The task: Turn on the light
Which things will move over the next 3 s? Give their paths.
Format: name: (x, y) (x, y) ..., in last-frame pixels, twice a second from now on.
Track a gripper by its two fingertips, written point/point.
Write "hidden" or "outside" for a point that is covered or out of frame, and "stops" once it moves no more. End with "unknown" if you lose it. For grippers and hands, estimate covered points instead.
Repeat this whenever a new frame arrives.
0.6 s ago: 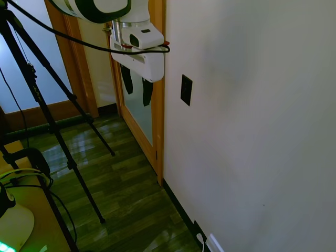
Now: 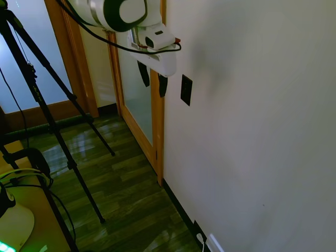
robot gripper: (147, 86)/(162, 97) (171, 91)/(183, 102) (176, 91)/(186, 100) (182, 95)/(186, 99) (183, 93)/(186, 95) (184, 90)/(186, 92) (184, 89)/(185, 90)

